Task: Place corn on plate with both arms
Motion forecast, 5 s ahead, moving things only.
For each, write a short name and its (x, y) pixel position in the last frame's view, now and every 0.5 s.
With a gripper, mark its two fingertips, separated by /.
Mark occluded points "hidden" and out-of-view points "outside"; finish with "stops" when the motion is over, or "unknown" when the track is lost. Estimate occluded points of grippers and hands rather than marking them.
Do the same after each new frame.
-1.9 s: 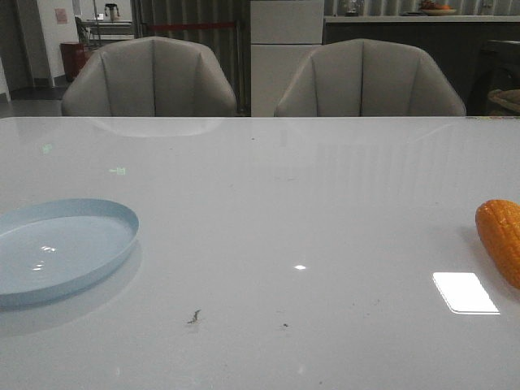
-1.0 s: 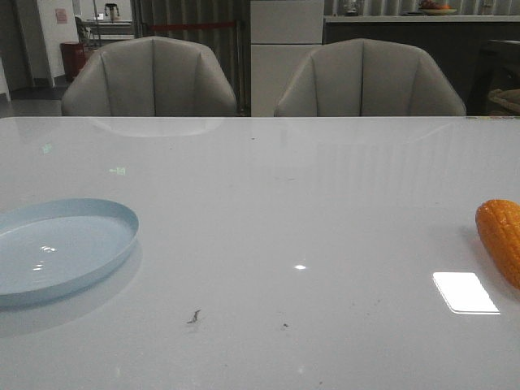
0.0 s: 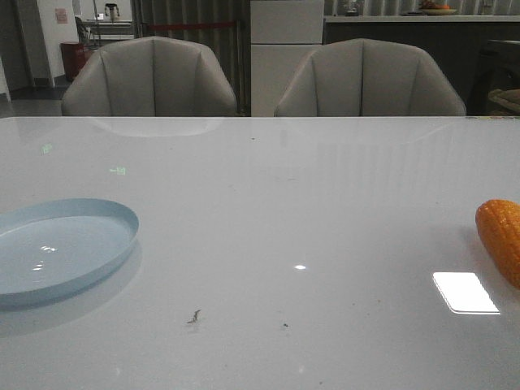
light blue plate: (37, 252) (37, 252) (37, 252) (37, 252) (37, 252) (50, 236) (133, 136) (236, 152) (270, 208) (273, 241) (273, 241)
robot's left gripper: outside outside outside outside outside outside (52, 116)/(62, 113) (172, 139)/(181, 135) (201, 229)/(211, 227) (192, 178)/(223, 174) outside

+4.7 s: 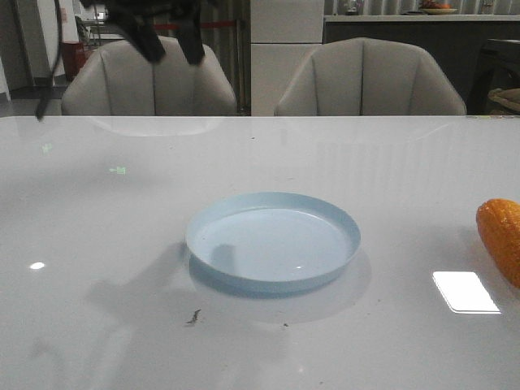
orange corn cob: (509, 243) (509, 243) (509, 243) (509, 243) (509, 239) (481, 200) (351, 114) (290, 212) (289, 221) (287, 227) (287, 227)
robot's left gripper: (164, 52)/(195, 53) outside outside outside outside outside outside outside outside outside outside
robot's right gripper: outside outside outside (504, 150)/outside (480, 225)/outside (468, 192)/(512, 196) (309, 78)/(346, 80) (254, 200)/(291, 196) (239, 178)/(284, 175) outside outside

